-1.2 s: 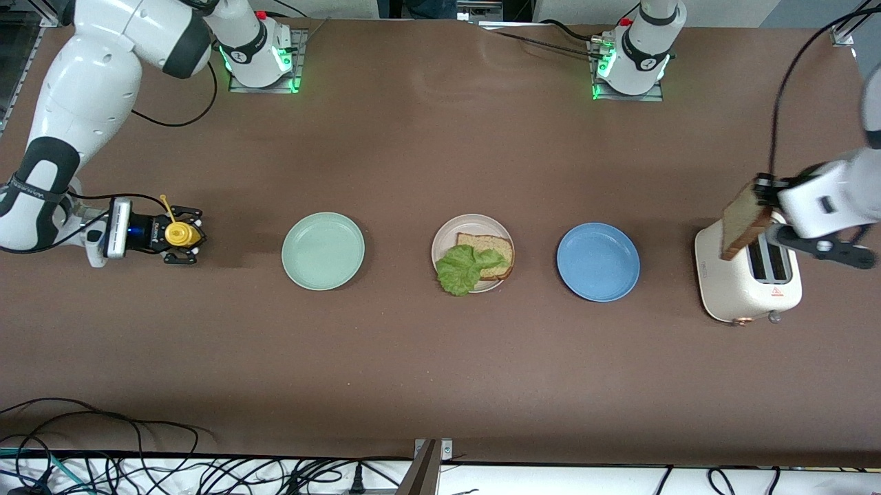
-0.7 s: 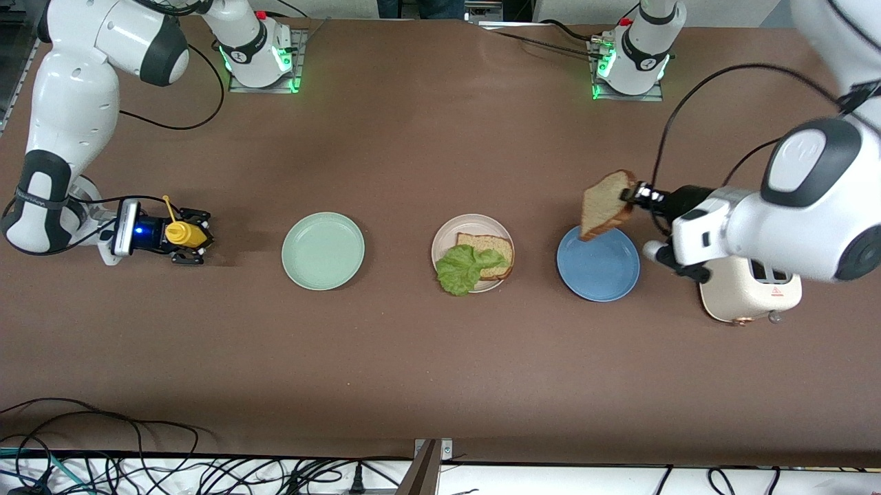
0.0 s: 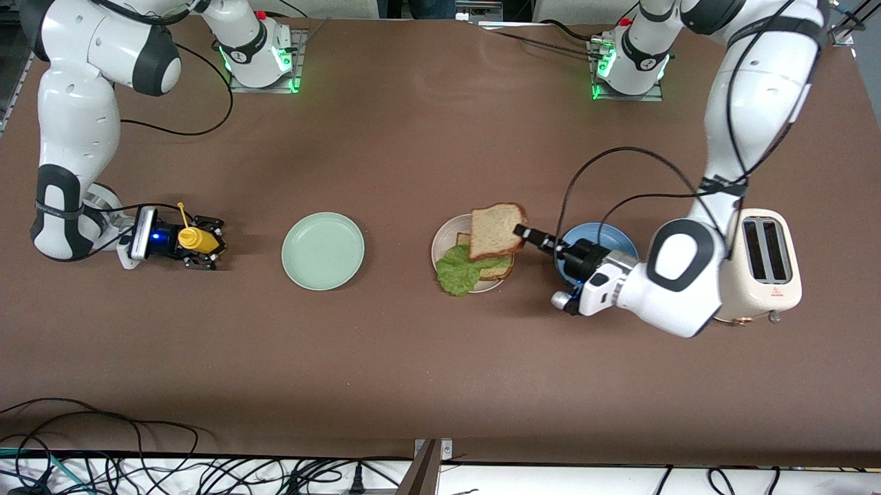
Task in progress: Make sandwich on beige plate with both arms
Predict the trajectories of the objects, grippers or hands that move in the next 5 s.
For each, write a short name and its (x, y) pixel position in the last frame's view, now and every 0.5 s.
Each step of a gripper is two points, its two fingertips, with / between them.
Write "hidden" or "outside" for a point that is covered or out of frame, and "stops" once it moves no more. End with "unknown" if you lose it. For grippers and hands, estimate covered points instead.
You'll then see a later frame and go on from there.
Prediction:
slice of toasted bread: (497, 231) (471, 246) (475, 252) (479, 254) stops
robot's left gripper: (513, 228)/(515, 229) (490, 243)/(491, 244) (494, 244)/(500, 251) (524, 245)/(535, 260) (564, 234)/(587, 253) (639, 226)/(677, 250) (686, 201)/(733, 222) (694, 158)/(748, 176) (724, 161)/(781, 173) (724, 161)/(781, 170) (733, 167)/(787, 174)
robot's right gripper: (232, 247)/(232, 246) (226, 261)/(230, 235) (204, 257)/(208, 225) (161, 260)/(163, 226) (103, 264)/(103, 229) (91, 252)/(105, 225) (93, 243)/(126, 226) (102, 240)/(154, 230) (77, 232)/(130, 227) (90, 216)/(140, 216) (90, 223)/(141, 218)

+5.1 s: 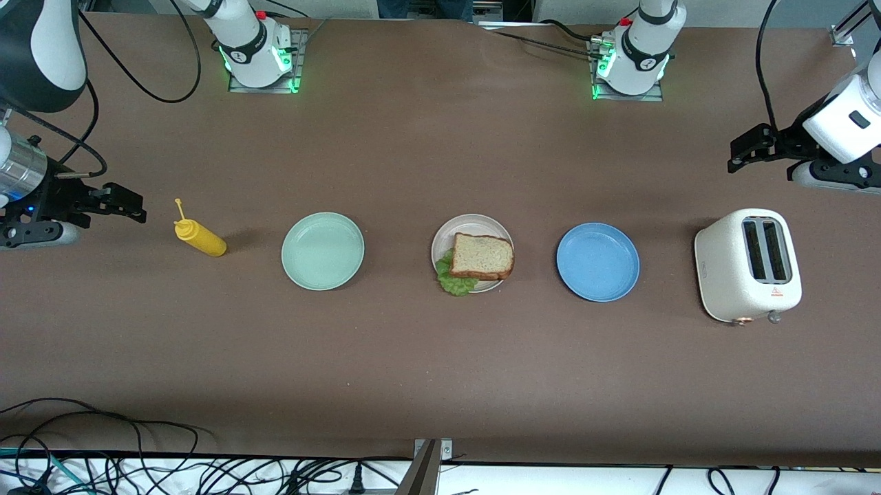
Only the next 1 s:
robot's right gripper: (89, 223)/(141, 218) (76, 231)/(130, 226) (39, 214)/(97, 210)

